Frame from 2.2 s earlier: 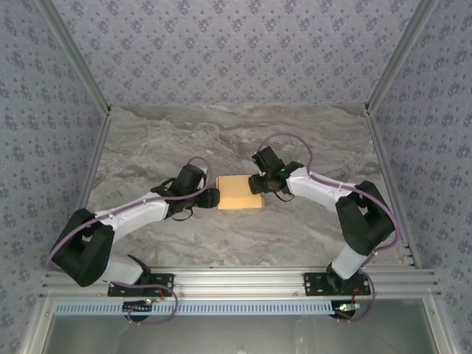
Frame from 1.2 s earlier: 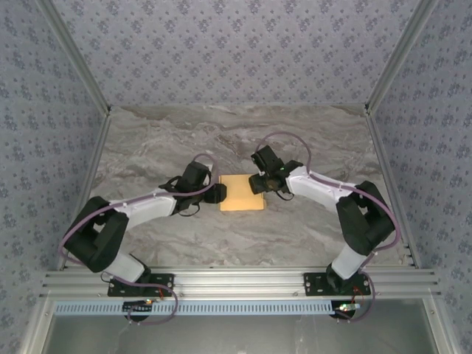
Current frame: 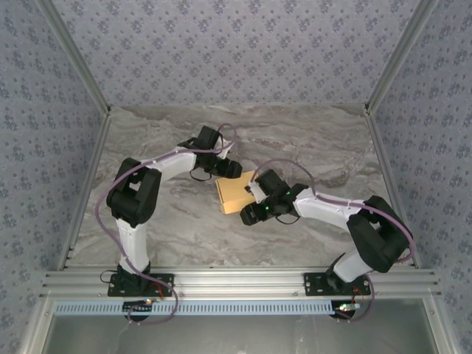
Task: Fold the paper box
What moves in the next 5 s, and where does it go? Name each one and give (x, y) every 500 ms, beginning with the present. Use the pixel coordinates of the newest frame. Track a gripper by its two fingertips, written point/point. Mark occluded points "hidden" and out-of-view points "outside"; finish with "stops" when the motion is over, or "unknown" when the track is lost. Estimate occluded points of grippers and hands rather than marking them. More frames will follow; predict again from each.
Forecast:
robot's left gripper: (230, 172)/(240, 174) (223, 188)/(235, 188) (222, 185)/(233, 185) (224, 186)/(231, 186) (224, 184)/(229, 183) (226, 185)/(231, 184) (227, 188)/(233, 186) (227, 190)/(234, 187) (209, 181)/(221, 179) (218, 193)/(236, 199) (225, 194)/(245, 203)
robot's right gripper: (244, 218)/(256, 213) (254, 201)/(267, 199) (253, 206)/(263, 207) (255, 202)/(258, 203) (255, 194)/(256, 194) (255, 187)/(255, 187) (252, 184)/(252, 184) (248, 184)/(248, 184) (246, 183)/(246, 183) stops

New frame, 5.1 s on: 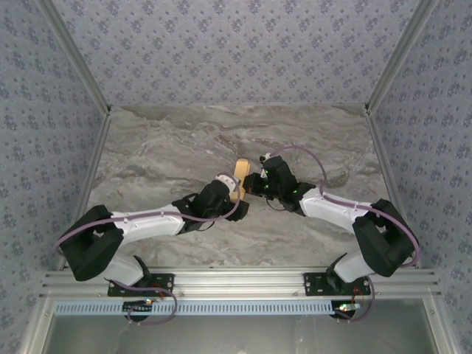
yellow paper box: (239, 183) (241, 182) (241, 180) (239, 182) (242, 191) (244, 198) (244, 198) (244, 197) (244, 196) stops
robot's left gripper: (226, 195)/(245, 203) (232, 191)/(244, 197) (228, 190)/(236, 195) (225, 182)/(230, 190) (229, 187)/(231, 196) (229, 191)/(230, 204) stops
robot's right gripper: (245, 182)/(245, 182) (245, 182)/(245, 182) (253, 169)/(261, 170) (264, 167)/(274, 162) (270, 176)/(282, 172) (267, 184)/(280, 179) (268, 183)/(279, 177) (264, 189)/(272, 184) (266, 187)/(268, 186) (265, 182)/(265, 182) (265, 182)/(265, 182)

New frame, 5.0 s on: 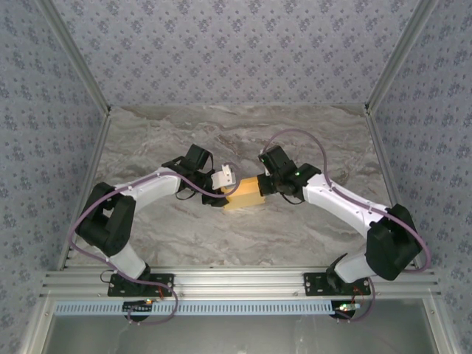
robot's left gripper: (228, 190)/(229, 200) (228, 189)/(229, 200) (227, 189)/(229, 199) (227, 188)/(229, 198) (226, 180)/(230, 196) (212, 180)/(221, 190) (216, 190)/(219, 192) (219, 190)/(219, 190) (220, 188)/(220, 188) (221, 187)/(221, 187) (219, 192)/(219, 192)

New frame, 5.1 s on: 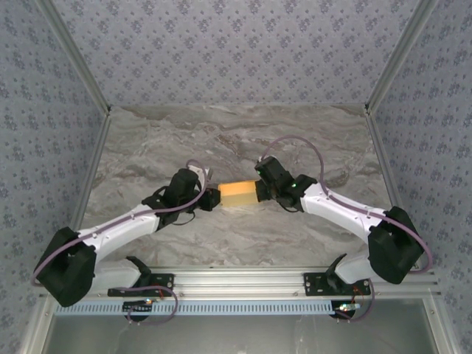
yellow paper box: (240, 193) (240, 195) (241, 195) (242, 194) (244, 194) (244, 194) (243, 194) (242, 194) (242, 194) (241, 194) (243, 182)
robot's left gripper: (216, 194)/(219, 194) (204, 186)/(217, 187) (212, 182)/(225, 182) (214, 189)/(226, 189) (215, 189)/(227, 189) (216, 190)/(227, 190) (217, 190)/(226, 190) (215, 190)/(225, 190) (206, 183)/(221, 183) (215, 195)/(226, 193) (220, 185)/(229, 184)
robot's right gripper: (264, 185)/(265, 185) (264, 185)/(265, 185) (265, 185)/(265, 185) (264, 187)/(268, 186) (262, 182)/(274, 179) (263, 181)/(271, 181) (261, 182)/(265, 182) (260, 180)/(264, 181) (260, 177)/(269, 178) (253, 182)/(262, 182) (256, 175)/(262, 176)

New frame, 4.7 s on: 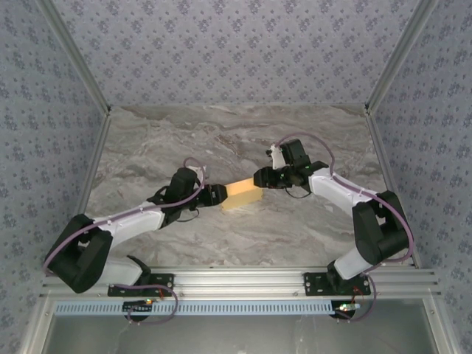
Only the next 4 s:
yellow paper box: (241, 194) (244, 175) (243, 178) (241, 181) stops
robot's left gripper: (218, 193)/(227, 192) (220, 174)/(229, 173) (220, 176)/(231, 175) (217, 187)/(230, 187) (170, 167)/(193, 167) (122, 174)/(149, 168) (132, 176)/(157, 173) (136, 174)/(160, 172) (137, 173)/(161, 171)
robot's right gripper: (254, 181)/(261, 182) (256, 168)/(262, 168) (257, 174)/(264, 174) (259, 191)/(271, 189) (288, 164)/(317, 162) (329, 168)/(357, 175) (323, 169)/(350, 173) (320, 170)/(346, 173) (319, 170)/(345, 172)

